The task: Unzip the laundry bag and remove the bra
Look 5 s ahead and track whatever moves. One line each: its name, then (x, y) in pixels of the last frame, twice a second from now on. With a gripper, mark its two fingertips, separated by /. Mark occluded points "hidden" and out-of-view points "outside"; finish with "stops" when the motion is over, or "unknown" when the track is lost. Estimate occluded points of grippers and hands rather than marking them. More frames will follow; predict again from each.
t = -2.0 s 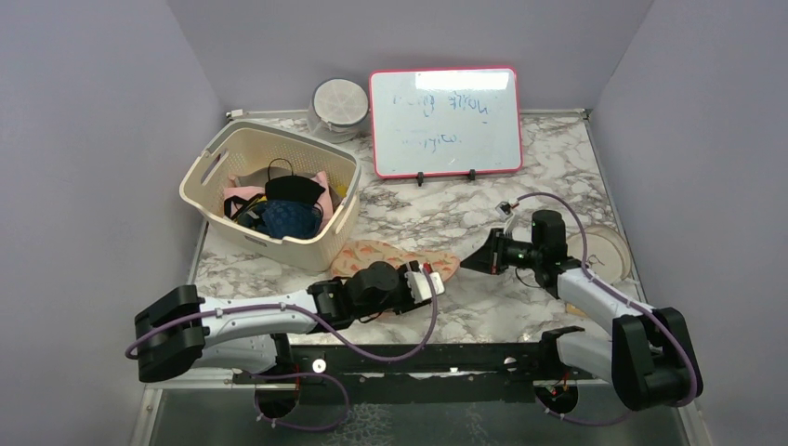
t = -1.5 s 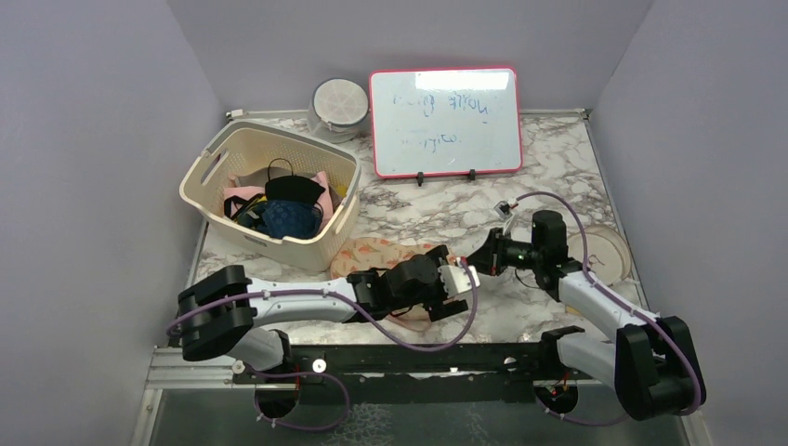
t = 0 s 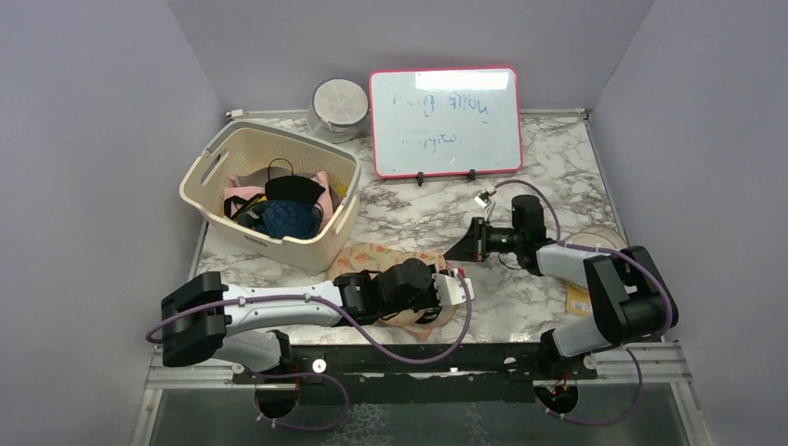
peach patterned mesh laundry bag: (395, 285) (396, 290) (400, 291) (409, 283) (412, 278) (414, 276) (411, 277) (411, 277) (411, 277) (412, 276) (417, 263)
grey bra with black straps: hidden (399, 301) (401, 298) (404, 292) (408, 286) (410, 283) stops
robot's left gripper: (443, 283)/(444, 286) (437, 278)/(438, 281) (440, 258)/(441, 261) (464, 236)/(465, 239) (458, 218)/(474, 243) (370, 199)/(408, 229) (294, 186)/(346, 205) (304, 194)/(353, 213) stops
robot's right gripper: (444, 256)/(444, 255) (442, 251)/(445, 250) (451, 249)/(460, 245) (461, 251)/(478, 249) (474, 248)/(496, 252) (488, 222)/(511, 225) (418, 260)/(436, 237) (416, 294)/(416, 271) (421, 289)/(420, 275) (415, 282)/(415, 270) (429, 227)/(430, 226)

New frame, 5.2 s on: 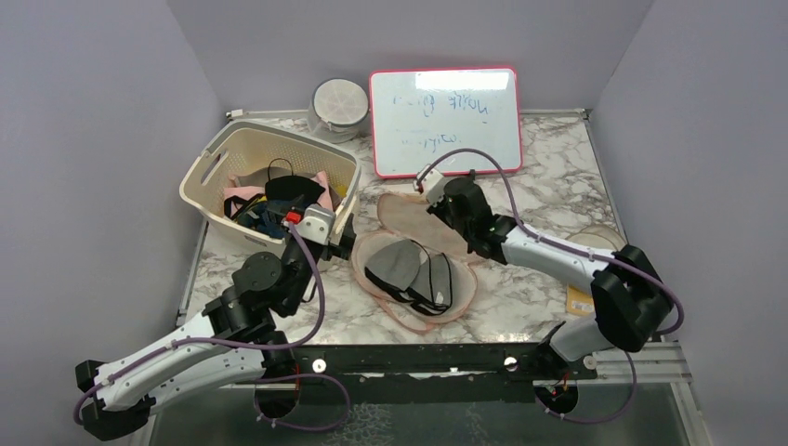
peach patterned mesh laundry bag: (420, 257) (442, 245) stops
grey bra with black straps: (410, 276) (417, 265) (417, 265) (417, 265) (417, 265) (417, 265) (417, 265) (417, 256) (422, 216) (421, 189) (409, 180)
robot's left gripper: (306, 195)/(354, 214) (316, 197)/(362, 218) (361, 211)/(399, 237) (403, 251)/(432, 256) (397, 270)/(414, 264) (398, 271)/(412, 264) (402, 268)/(410, 264) (407, 257)/(409, 256) (421, 208)/(424, 209) (403, 189)/(406, 191) (400, 192)/(404, 193)
robot's right gripper: (445, 201)/(446, 200) (466, 193)/(490, 182) (442, 198)/(474, 185) (451, 201)/(484, 194) (452, 202)/(486, 197) (453, 203)/(486, 198) (452, 204)/(485, 199) (452, 203)/(484, 198) (453, 205)/(486, 201) (452, 205)/(485, 200) (431, 223)/(454, 202)

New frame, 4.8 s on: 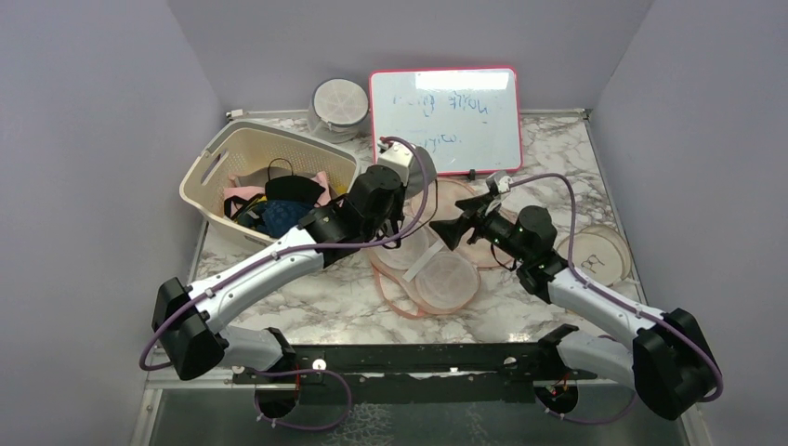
grey bra with black straps: (412, 185) (404, 172) (314, 133) (275, 154) (261, 169) (246, 185) (244, 200) stops
robot's left gripper: (398, 189)/(402, 190) (389, 175)/(393, 176) (300, 135)/(303, 134) (277, 187)/(278, 185) (250, 196)/(273, 175) (233, 179)/(266, 164) (326, 162)/(357, 170) (331, 147)/(365, 166) (320, 147)/(357, 163) stops
robot's right gripper: (431, 221)/(455, 202) (439, 216)/(466, 199) (441, 215)/(469, 200) (440, 217)/(467, 202) (437, 218)/(465, 204) (436, 214)/(464, 202) (449, 228)/(481, 221) (488, 201)/(517, 206) (503, 218)/(521, 222) (511, 220)/(513, 220) (508, 189)/(510, 190)

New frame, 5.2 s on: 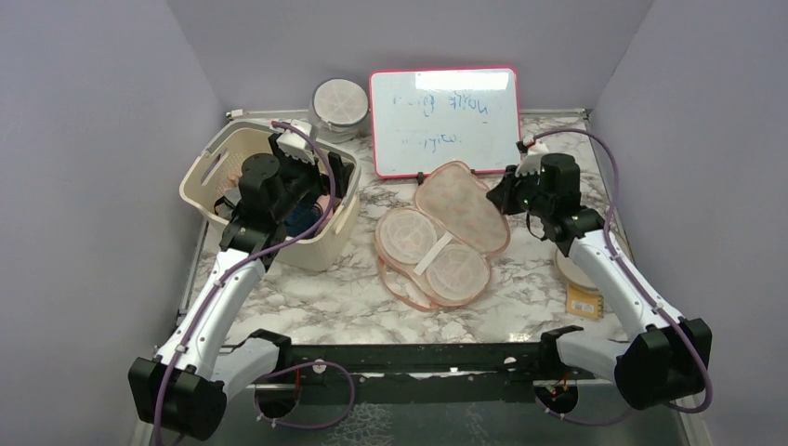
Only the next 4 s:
peach patterned mesh laundry bag: (443, 238) (435, 248) (432, 256) (432, 257) (432, 257) (465, 253) (491, 253) (499, 255) (499, 255)
robot's left gripper: (315, 150)/(353, 163) (317, 154)/(354, 166) (318, 155)/(355, 168) (319, 156)/(356, 168) (319, 156)/(356, 169) (320, 157)/(357, 169) (320, 157)/(357, 169) (315, 148)/(354, 158) (239, 88)/(295, 101)
robot's right gripper: (488, 194)/(489, 194) (446, 249)/(447, 249) (436, 291)/(436, 291) (432, 294)/(440, 291) (403, 279)/(411, 273) (432, 261)/(445, 265) (493, 242)/(511, 256) (518, 175)/(549, 172) (558, 148)/(603, 131)

